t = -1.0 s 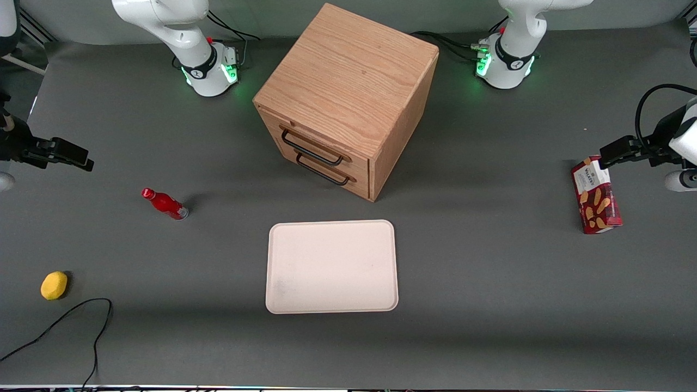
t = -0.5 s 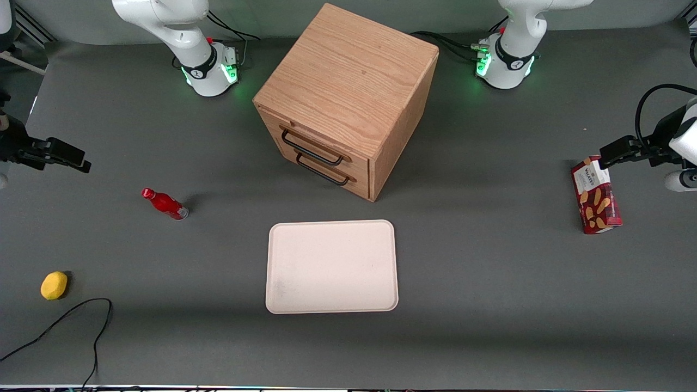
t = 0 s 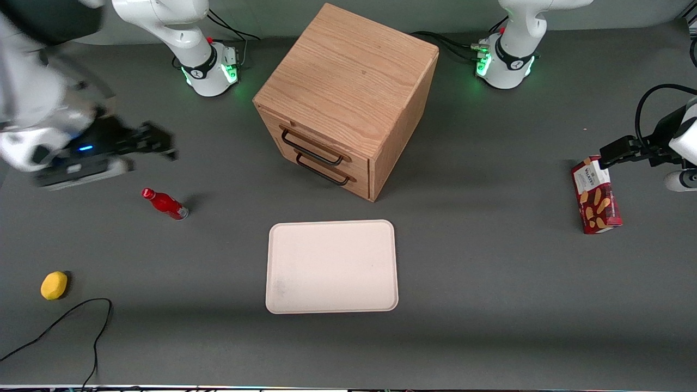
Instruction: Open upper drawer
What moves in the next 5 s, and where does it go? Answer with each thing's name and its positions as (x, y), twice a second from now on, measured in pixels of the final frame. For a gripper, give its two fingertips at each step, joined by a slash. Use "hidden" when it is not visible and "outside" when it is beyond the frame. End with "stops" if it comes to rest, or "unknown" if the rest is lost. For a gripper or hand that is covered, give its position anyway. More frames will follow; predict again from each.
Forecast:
upper wooden drawer: (338, 107) (338, 107) (338, 107) (338, 107) (338, 107) (338, 107) (335, 110) (325, 128) (309, 154) (297, 173) (294, 177)
gripper: (135, 166)/(175, 156) (221, 154)/(248, 120) (253, 165)/(273, 130) (280, 178)/(298, 147) (291, 174)/(307, 143) (294, 177)/(310, 147) (295, 188)/(311, 158) (283, 203)/(300, 173) (258, 224)/(277, 195) (234, 242)/(255, 214) (231, 247)/(252, 219)

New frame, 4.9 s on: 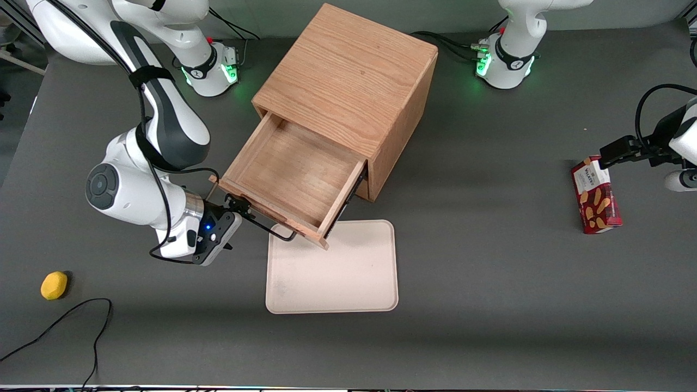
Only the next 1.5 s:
gripper: (231, 246)/(253, 217) (218, 246)/(242, 216) (99, 223)/(136, 199) (62, 177)/(103, 170)

